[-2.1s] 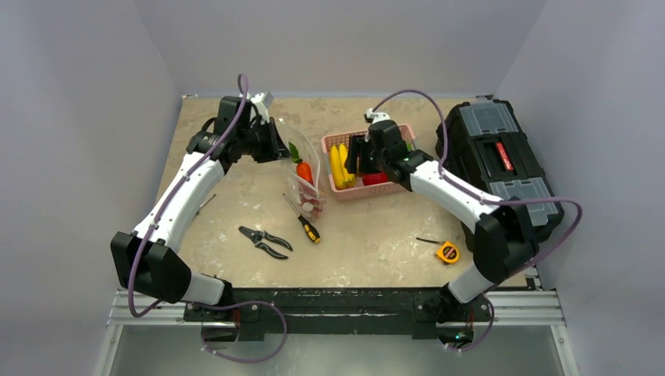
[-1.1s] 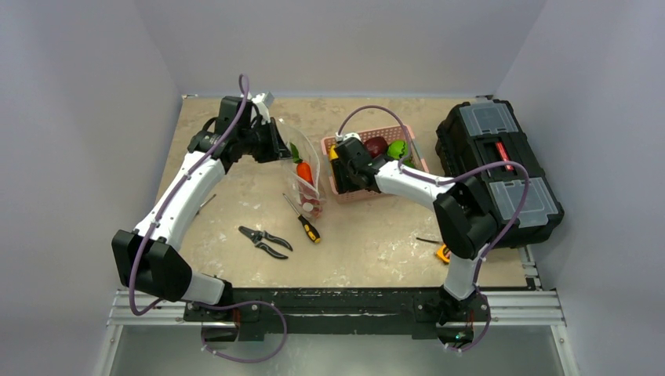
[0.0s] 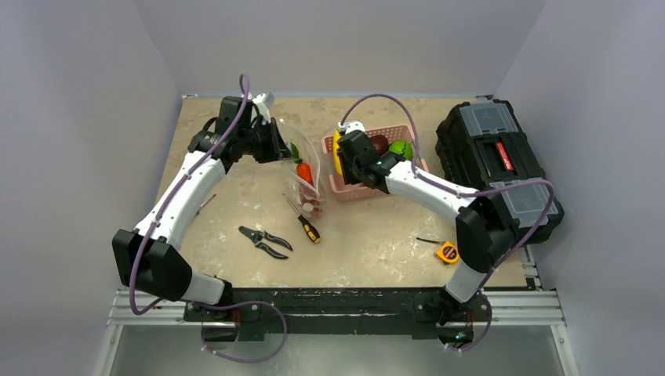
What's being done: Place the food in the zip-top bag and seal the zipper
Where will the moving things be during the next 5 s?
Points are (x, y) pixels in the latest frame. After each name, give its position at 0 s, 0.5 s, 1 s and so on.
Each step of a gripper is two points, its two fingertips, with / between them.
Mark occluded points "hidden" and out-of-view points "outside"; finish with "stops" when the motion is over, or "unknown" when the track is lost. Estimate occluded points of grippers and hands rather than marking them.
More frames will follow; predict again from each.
clear zip-top bag: (302, 171) (302, 171) (302, 171) (302, 171) (302, 171) (301, 171) (296, 166) (298, 164) (305, 159) stops
yellow banana bunch: (342, 155) (343, 124) (306, 137) (298, 145) (302, 144) (303, 147) (303, 163) (306, 168) (305, 149) (300, 138) (298, 146)
robot's right gripper: (348, 174)/(353, 172) (350, 154)/(356, 153) (316, 160)/(320, 159) (313, 179)/(317, 179) (319, 172)/(323, 171) (320, 176)/(324, 173) (328, 187)/(329, 187) (333, 184)/(334, 186) (327, 161)/(330, 162) (309, 157)/(313, 157) (306, 173)/(311, 171)

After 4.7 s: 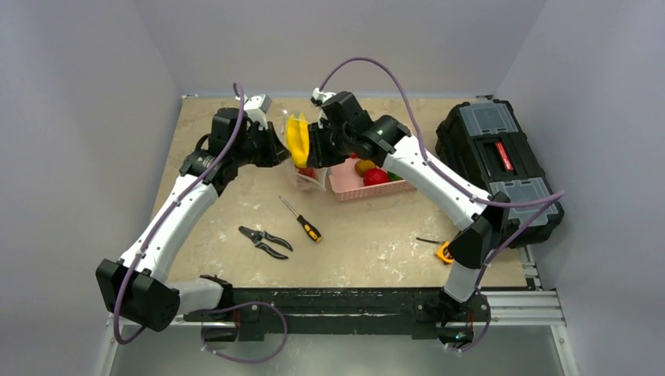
clear zip-top bag: (304, 153) (303, 156) (298, 158) (297, 164) (296, 168) (296, 168) (297, 168) (297, 168) (299, 165) stops
yellow banana bunch: (298, 141) (297, 150) (297, 165) (291, 175) (288, 180) (288, 180) (288, 180) (289, 180) (294, 179) (299, 178) (300, 178)
bright red tomato: (375, 178) (375, 178) (375, 178) (375, 178) (375, 178) (375, 178) hidden (370, 163) (330, 143) (300, 142) (300, 144)
robot's right gripper: (310, 163)/(315, 162) (305, 172)/(310, 170) (296, 172)/(315, 164) (354, 140)/(374, 138) (362, 174)/(386, 171) (365, 181)/(388, 176) (366, 181)/(387, 177) (363, 165)/(384, 162) (322, 141)/(340, 137) (293, 149)/(310, 146) (292, 147)/(311, 144)

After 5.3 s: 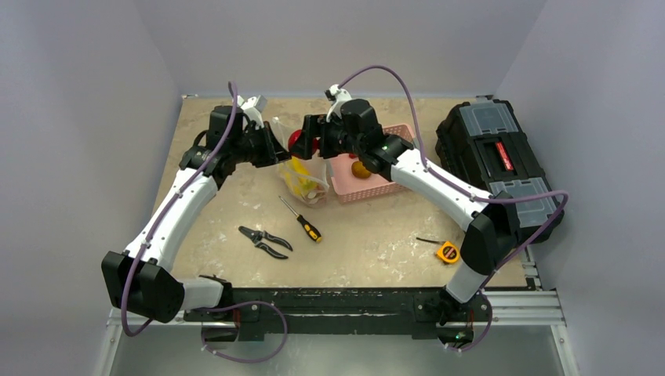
bright red tomato: (301, 143) (298, 149) (294, 155) (292, 159) stops
green bell pepper: hidden hidden hidden hidden hidden hidden hidden hidden hidden (363, 139) (335, 145)
robot's right gripper: (291, 149)/(312, 145) (294, 151)/(318, 146) (308, 145)/(332, 139) (342, 149)/(370, 146) (377, 164)/(404, 164) (388, 178)/(414, 175) (389, 177)/(414, 172) (392, 175)/(412, 171) (381, 163)/(404, 161) (360, 144)/(384, 143) (301, 141)/(319, 134)

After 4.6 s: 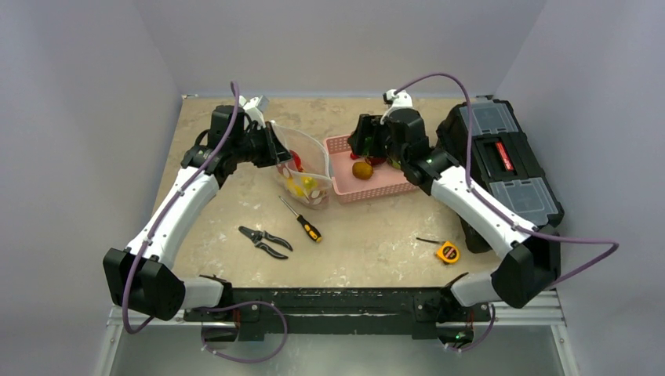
green bell pepper: (363, 139) (328, 147) (306, 153) (303, 158) stops
robot's right gripper: (351, 140)/(375, 139) (293, 147)/(311, 140) (299, 160)/(320, 153) (296, 158)/(322, 148) (301, 158)/(327, 147) (359, 128)/(389, 130) (358, 159)/(385, 163) (356, 176)/(382, 178) (354, 174)/(380, 175) (354, 168)/(376, 171) (358, 162)/(375, 164)

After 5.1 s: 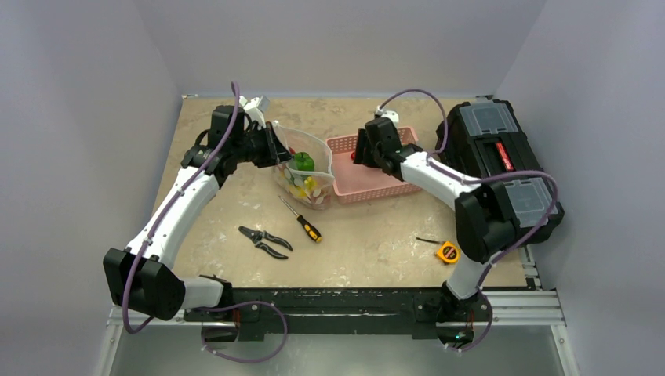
yellow banana bunch: (302, 184) (302, 184) (302, 184) (303, 184) (301, 186) (294, 189) (290, 191) (302, 185) (314, 185) (312, 189) (310, 189)
bright red tomato: (290, 157) (290, 157) (290, 157) (290, 156) (290, 155) (289, 154) hidden (299, 145) (300, 152) (298, 157) (295, 158)
brownish orange round fruit: hidden hidden (308, 149) (314, 161) (313, 166) (312, 168) (311, 168) (312, 167) (318, 178) (320, 190) (319, 190)
black and yellow screwdriver: (303, 222) (303, 222) (303, 222) (303, 222) (303, 222) (300, 224) (292, 228) stops
robot's right gripper: (358, 157)/(376, 158) (330, 136)/(348, 133) (298, 154)/(315, 147) (300, 162)/(323, 152) (306, 160)/(328, 151) (319, 160)/(340, 154) (326, 170)/(336, 168) (320, 156)/(320, 156) (323, 155)/(323, 155) (319, 154)/(332, 150) (359, 129)/(384, 129)

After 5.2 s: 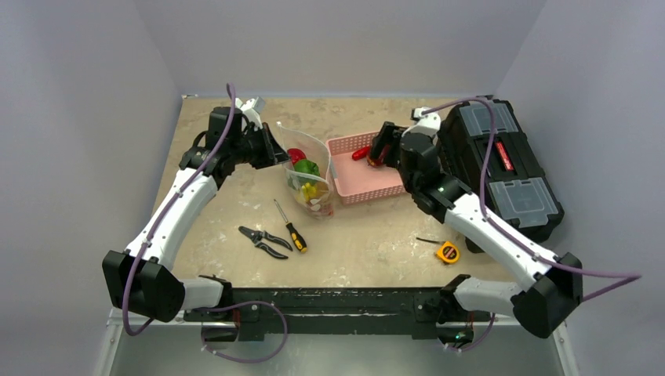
dark red fruit: (378, 155) hidden hidden hidden hidden (306, 118) (300, 133) (306, 149) (309, 154) (306, 153) (299, 150)
robot's right gripper: (374, 139)/(398, 143) (364, 156)/(389, 162) (361, 151)/(387, 157) (373, 155)/(388, 158) (368, 133)/(386, 135) (322, 128)/(339, 124) (296, 143)/(311, 138) (289, 147)/(315, 138) (296, 146)/(323, 137) (315, 144)/(337, 138) (320, 155)/(320, 155)

